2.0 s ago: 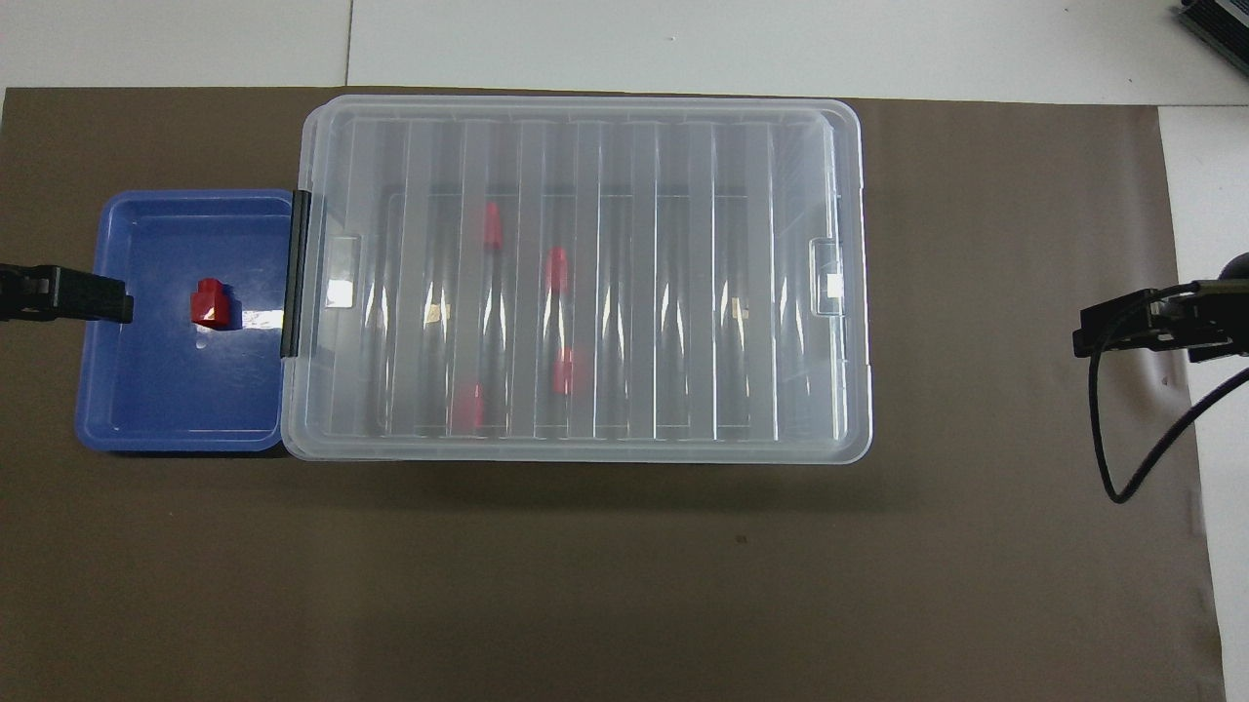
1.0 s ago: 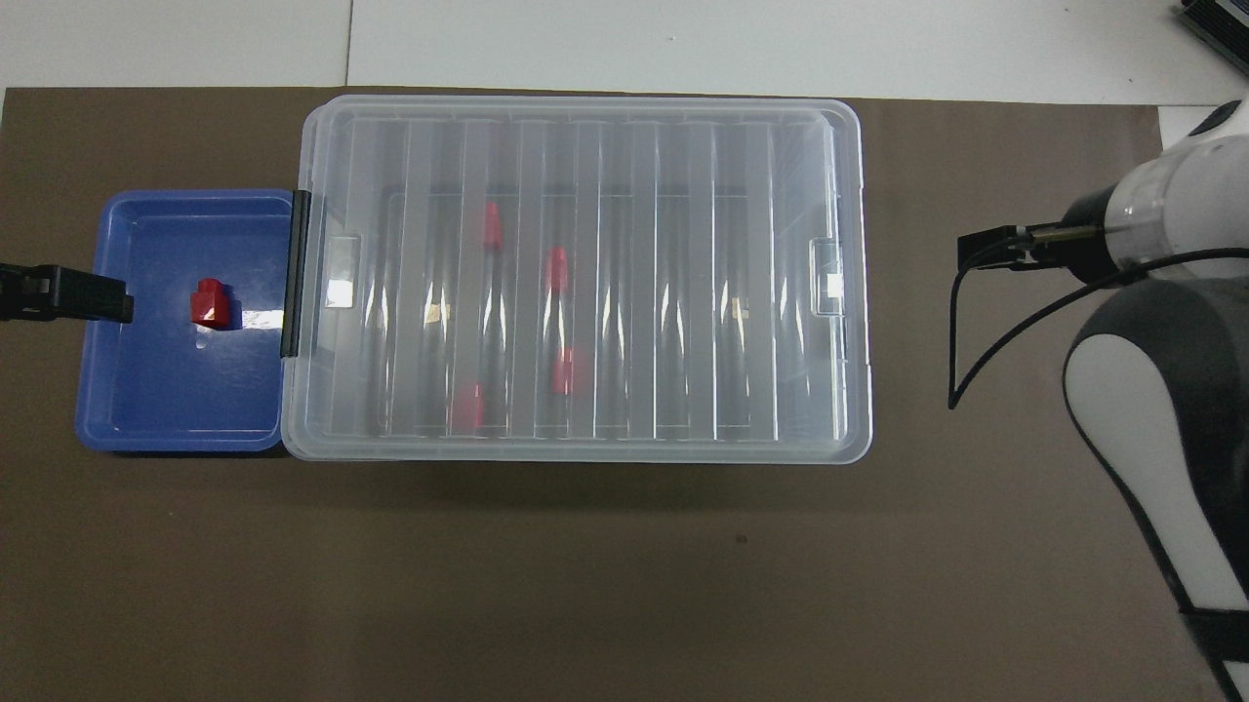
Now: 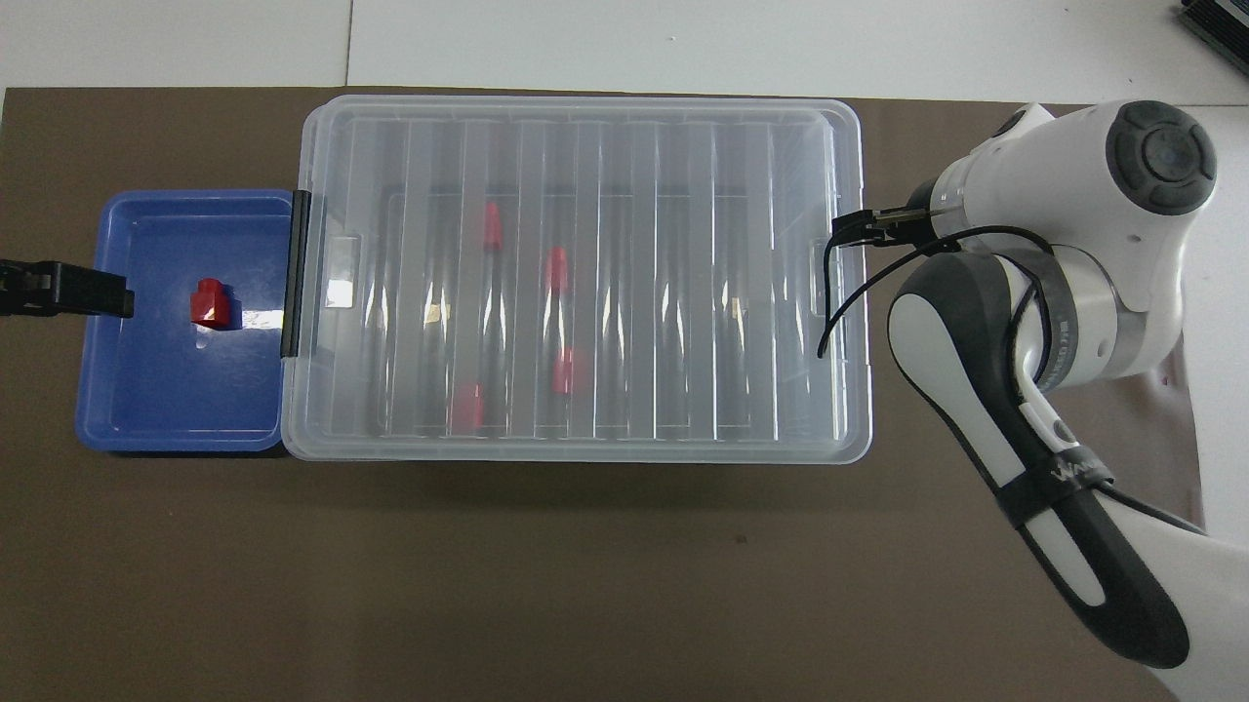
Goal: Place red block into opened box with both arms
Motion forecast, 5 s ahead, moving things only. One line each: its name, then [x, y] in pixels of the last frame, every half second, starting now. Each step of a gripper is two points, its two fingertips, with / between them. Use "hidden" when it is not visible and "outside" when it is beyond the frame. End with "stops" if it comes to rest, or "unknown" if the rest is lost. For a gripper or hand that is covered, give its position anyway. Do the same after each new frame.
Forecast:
clear plastic box lid: [580, 279] [611, 279] [652, 279] [704, 281] [739, 281] [765, 281] [780, 281] stops
red block: [211, 304] [211, 304] [211, 304] [211, 304] [211, 304] [211, 304] [211, 304] [211, 304] [213, 304] [207, 292] [159, 261]
robot's left gripper: [118, 301]/[2, 300] [122, 299]/[8, 298] [136, 294]/[26, 294] [143, 286]/[39, 290] [172, 296]/[81, 302] [208, 300]/[130, 307] [230, 303]/[158, 311] [236, 303]/[167, 311] [220, 305]/[194, 308] [216, 295]/[191, 298] [171, 261]/[142, 264]
robot's right gripper: [920, 233]/[844, 237] [952, 230]/[873, 236] [996, 231]/[915, 236] [1043, 231]/[962, 242] [1074, 234]/[993, 250] [1100, 235]/[1020, 257] [1118, 236]/[1039, 259] [1130, 227]/[1044, 249] [1207, 285]/[1101, 281] [1192, 328]/[1087, 304] [1144, 340]/[1040, 322]

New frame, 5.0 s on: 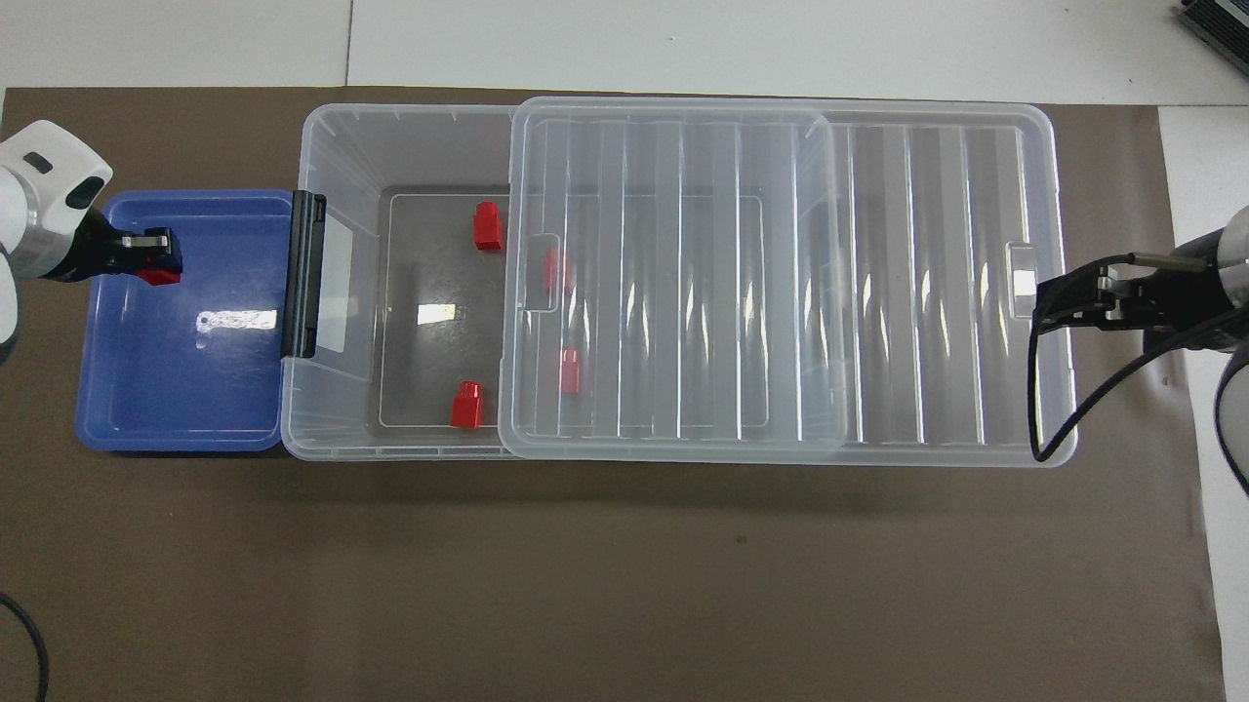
red block: [156, 259] [251, 242] [351, 242] [413, 268] [445, 285] stops
robot's left gripper: [168, 259]/[139, 263] [249, 227]/[218, 237] [359, 230]/[329, 240] [422, 269]/[395, 276] [455, 284]/[430, 289] [457, 288]/[433, 293] [463, 289]/[428, 296] [459, 273]/[393, 291] [412, 237]/[334, 267] [278, 219]/[186, 244] [168, 255]/[66, 259]
robot's right gripper: [1145, 340]/[1040, 322] [1181, 340]/[1076, 325] [1180, 340]/[1076, 325] [1180, 340]/[1076, 325] [1180, 340]/[1076, 325] [1180, 340]/[1076, 325] [1168, 338]/[1079, 330] [1124, 339]/[1120, 339] [1156, 318]/[1155, 318] [1158, 263]/[1157, 263] [1095, 227]/[1094, 227]

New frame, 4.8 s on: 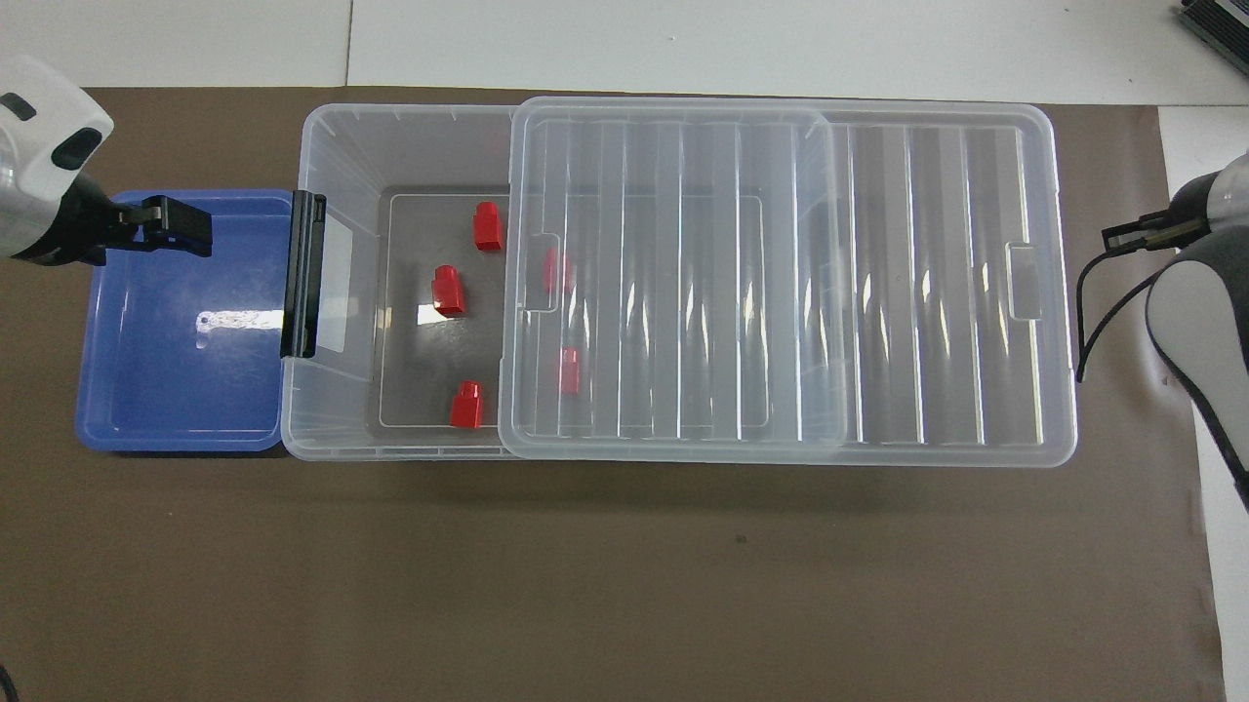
clear plastic box lid: [784, 281] [784, 281] [764, 281] [724, 279] [665, 279] [620, 279] [603, 279] [590, 279] stops
robot's left gripper: [198, 242]/[98, 251] [151, 269]/[46, 273] [145, 289]/[38, 292] [153, 297]/[46, 300] [163, 298]/[58, 302] stops
robot's right gripper: [1119, 238]/[1118, 238] [1082, 227]/[1082, 228] [1044, 224]/[1043, 224] [987, 223]/[987, 223] [933, 226]/[932, 226] [893, 234]/[893, 234] [877, 238]/[876, 239] [866, 244]/[865, 244] [862, 248]/[861, 248] [952, 257]/[942, 259] [1129, 288]/[1040, 295]

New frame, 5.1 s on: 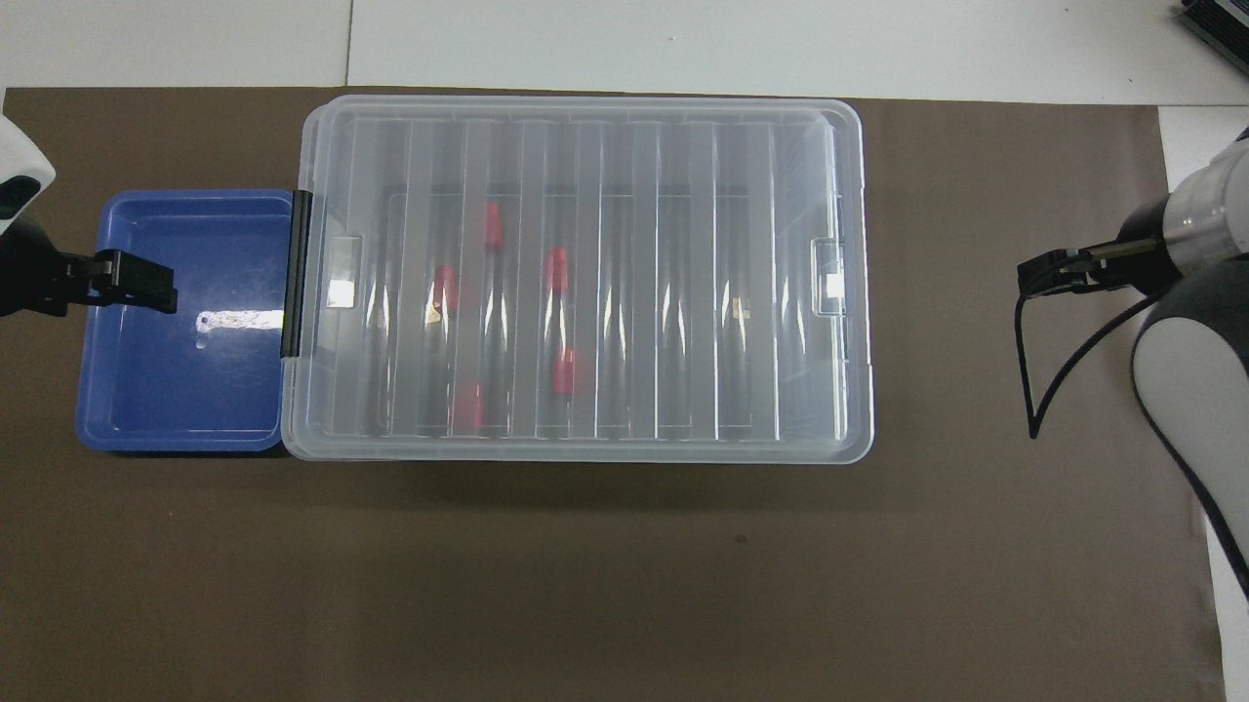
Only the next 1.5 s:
robot's right gripper: [1160, 299]/[1055, 303] [1184, 334]/[1082, 325] [1146, 328]/[1043, 325] [1149, 330]/[1045, 324]

